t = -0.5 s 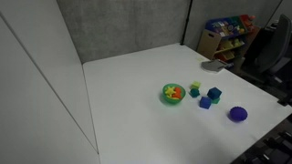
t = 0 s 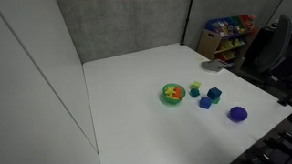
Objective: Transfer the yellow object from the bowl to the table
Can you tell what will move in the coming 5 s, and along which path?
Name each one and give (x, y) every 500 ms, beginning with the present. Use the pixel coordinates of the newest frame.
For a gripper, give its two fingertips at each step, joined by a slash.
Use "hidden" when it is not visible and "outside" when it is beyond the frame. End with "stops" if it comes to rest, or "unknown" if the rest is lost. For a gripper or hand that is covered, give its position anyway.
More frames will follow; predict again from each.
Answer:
yellow spiky toy: (170, 92) (170, 92) (170, 92) (170, 92) (170, 92) (170, 92) (170, 92) (170, 92) (170, 92) (168, 92) (165, 86)
gripper: outside/(272, 84) (272, 66)/(250, 74) (238, 63)/(220, 69) (207, 69)/(193, 73) (189, 77)/(176, 81) (181, 78)/(169, 82) (179, 80)/(168, 83) (177, 85)/(167, 88) (174, 87)/(169, 89) (170, 87)/(169, 88) (167, 83)/(166, 83)

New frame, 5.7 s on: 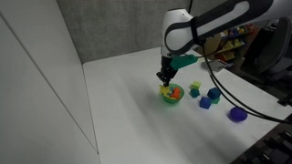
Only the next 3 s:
yellow spiky toy: (165, 90) (174, 105) (175, 116) (176, 127) (175, 130) stops
gripper: (168, 86)/(166, 86) (177, 100)/(176, 101) (183, 108)/(182, 109) (188, 106)/(182, 111) (192, 93)/(181, 100) (204, 79)/(192, 85) (230, 66)/(216, 71)

